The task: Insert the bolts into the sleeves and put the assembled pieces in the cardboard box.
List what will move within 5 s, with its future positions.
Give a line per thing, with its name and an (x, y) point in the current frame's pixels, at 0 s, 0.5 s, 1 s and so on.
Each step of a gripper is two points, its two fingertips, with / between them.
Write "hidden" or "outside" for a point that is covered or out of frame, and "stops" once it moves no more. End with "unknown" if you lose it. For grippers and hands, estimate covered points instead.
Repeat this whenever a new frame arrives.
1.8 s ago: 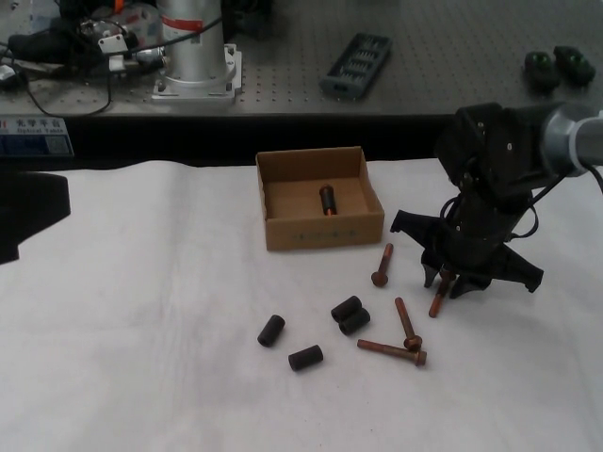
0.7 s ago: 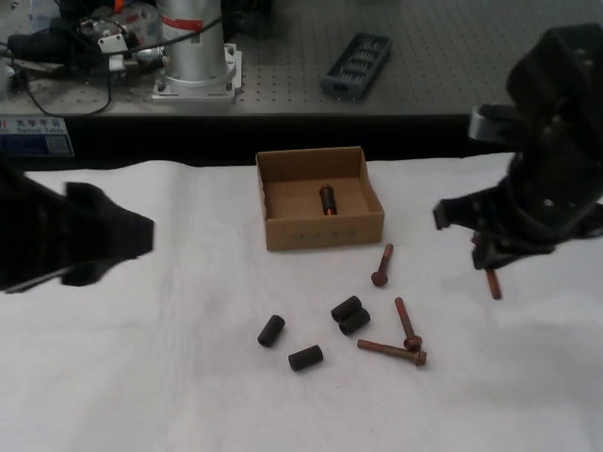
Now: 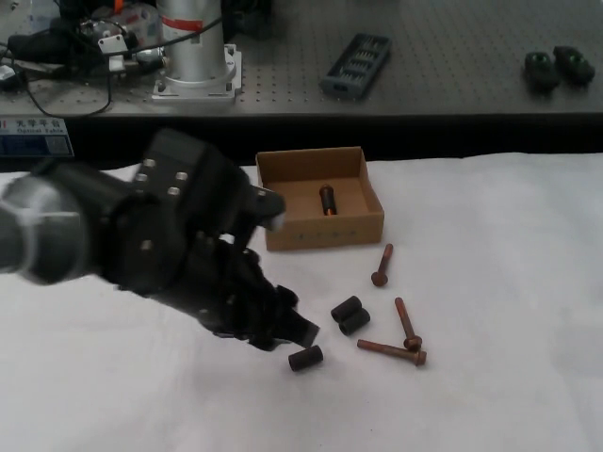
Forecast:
rusty bolt: hidden hidden (601, 268) (601, 268) (601, 267) (601, 266) (601, 262) (519, 231) (350, 177) (298, 169) (274, 165)
black sleeve: hidden (271, 331) hidden hidden hidden hidden hidden (263, 324) (270, 300) (274, 278) (272, 260)
robot's left gripper: (262, 272)/(295, 286) (278, 268)/(307, 287) (267, 277)/(296, 297) (271, 303)/(298, 322) (286, 301)/(304, 314) (289, 305)/(301, 314) (275, 311)/(287, 319) (265, 294)/(279, 302) (262, 270)/(272, 279) (266, 246)/(274, 254) (261, 225)/(270, 232)
robot's right gripper: outside outside outside outside outside outside outside (564, 234)/(570, 234) (347, 164)/(351, 166) (267, 152)/(271, 155) (267, 151)/(272, 154)

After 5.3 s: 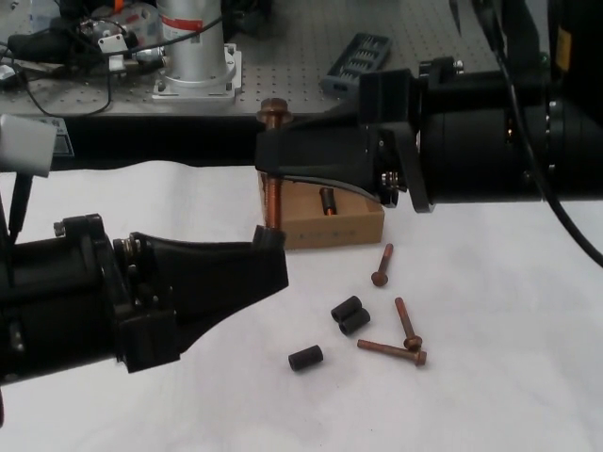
rusty bolt: (273, 164) (272, 161) (267, 153) (267, 169) (262, 181) (244, 204) (270, 194) (288, 199) (307, 203) (318, 206) (318, 206)
black sleeve: (267, 252) (266, 239) (258, 211) (260, 208) (258, 206) (246, 179) (273, 178) (290, 188) (308, 198) (318, 204) (318, 204)
bolt with black sleeve: (328, 202) (328, 202) (328, 202) (328, 202) (328, 202) hidden (329, 202) (333, 202) (337, 202) (343, 202) (347, 202)
robot's left gripper: (255, 215)/(265, 221) (250, 202)/(260, 208) (239, 172)/(249, 175) (236, 161)/(246, 164) (237, 165)/(248, 168) (222, 144)/(233, 147) (271, 146)/(284, 147) (305, 138)/(315, 137) (310, 153)/(322, 152) (307, 150)/(315, 149) (271, 135)/(271, 135)
robot's right gripper: (268, 149)/(272, 152) (269, 144)/(273, 147) (257, 140)/(262, 143) (257, 166)/(262, 168) (255, 175)/(275, 180) (284, 200)/(318, 201) (508, 277)/(538, 268) (551, 269)/(554, 268) (560, 261)/(564, 261) (562, 261)/(565, 260) (565, 269)/(568, 269)

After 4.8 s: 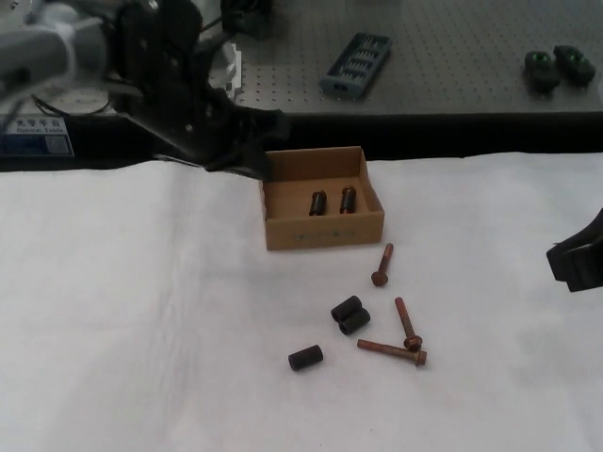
rusty bolt: (407, 326) (407, 326) (407, 326) (407, 326) (407, 326) (407, 326) (406, 326) (403, 326) (406, 325) (413, 324) (418, 319)
robot's left gripper: (293, 144)/(294, 143) (190, 216)/(191, 216) (100, 231)/(100, 231) (90, 225)/(91, 225) (90, 225)/(91, 225) (90, 225)/(91, 225) (84, 212)/(85, 212) (84, 210)/(85, 210) (79, 208)/(80, 208) (76, 201)/(76, 201) (75, 200)/(76, 201)
robot's right gripper: (562, 261)/(565, 260) (577, 295)/(580, 294) (574, 300)/(576, 299) (502, 335)/(519, 315) (424, 328)/(446, 323) (394, 315)/(415, 311) (391, 335)/(412, 331) (389, 328)/(409, 324) (390, 333)/(410, 328) (405, 330)/(410, 328) (423, 327)/(425, 323)

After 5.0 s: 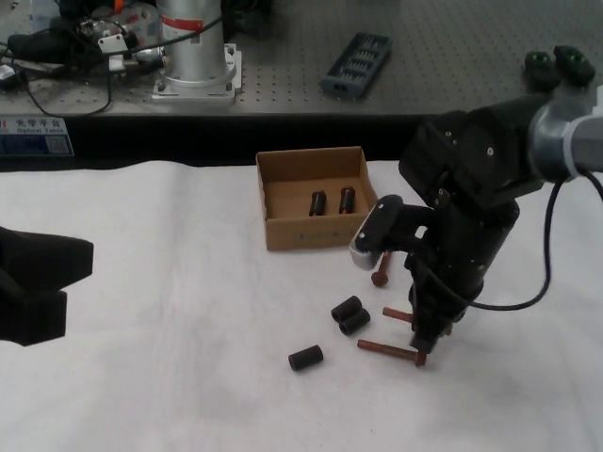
rusty bolt: (418, 319) (432, 301) (423, 315) (452, 350) (453, 368) (456, 374) stops
robot's left gripper: (75, 200)/(76, 201) (75, 200)/(76, 201) (75, 200)/(76, 201) (75, 200)/(76, 201) (75, 200)/(76, 201) (74, 194)/(75, 195) (74, 192)/(75, 192) (75, 229)/(75, 230) (69, 295)/(70, 295) stops
robot's right gripper: (423, 327)/(425, 323) (440, 304)/(438, 299) (424, 321)/(418, 318) (450, 330)/(444, 328) (455, 365)/(449, 363) (465, 368)/(446, 361) (468, 375)/(432, 352) (414, 330)/(427, 296) (440, 367)/(484, 383) (443, 343)/(485, 359) (429, 356)/(467, 372)

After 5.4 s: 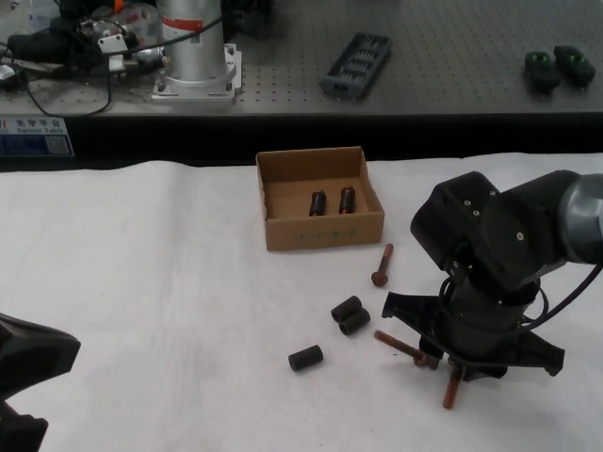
rusty bolt: (457, 376) (457, 376) (460, 376) (457, 379) (455, 381) (453, 382) (461, 377) (509, 348) (557, 319) (587, 301) (589, 301)
rusty bolt: (404, 348) (398, 372) stops
robot's left gripper: (69, 295)/(70, 295) (69, 295)/(70, 295) (74, 298)/(75, 298) (92, 310)/(92, 310) (92, 310)/(92, 310) (92, 310)/(92, 310) (119, 270)/(119, 270) (203, 296)/(230, 314) (281, 292)/(299, 317) (312, 297)/(328, 323) (307, 307)/(321, 335)
robot's right gripper: (434, 362)/(463, 373) (441, 362)/(470, 372) (458, 364)/(471, 369) (443, 366)/(468, 375) (441, 370)/(466, 379) (446, 376)/(462, 382) (446, 370)/(451, 372) (484, 339)/(490, 338) (570, 290)/(577, 289) (575, 292)/(582, 290) (579, 290)/(586, 288)

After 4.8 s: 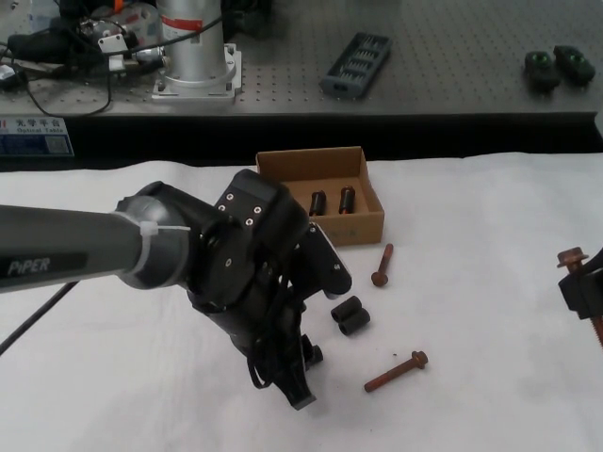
rusty bolt: (588, 301) (590, 301) (590, 311) (590, 311) (516, 263) (423, 202) (391, 188) (359, 174) (348, 163) (349, 153) (351, 144)
black sleeve: (305, 358) (305, 358) (305, 358) (325, 365) (327, 336) (325, 298) (325, 277) (326, 256) (326, 239) (327, 225) (328, 211)
robot's left gripper: (306, 305)/(321, 332) (306, 320)/(319, 347) (310, 319)/(324, 346) (327, 332)/(334, 345) (342, 255)/(355, 265) (309, 269)/(326, 277) (346, 265)/(360, 276) (322, 222)/(337, 229) (324, 205)/(339, 212) (325, 195)/(340, 201) (316, 180)/(332, 185)
robot's right gripper: (576, 291)/(583, 289) (579, 290)/(586, 288) (579, 300)/(586, 298) (579, 300)/(586, 298) (554, 268)/(561, 267) (448, 213)/(453, 214) (362, 139)/(366, 143) (341, 151)/(345, 154) (340, 144)/(344, 147) (339, 142)/(343, 145) (351, 125)/(355, 128)

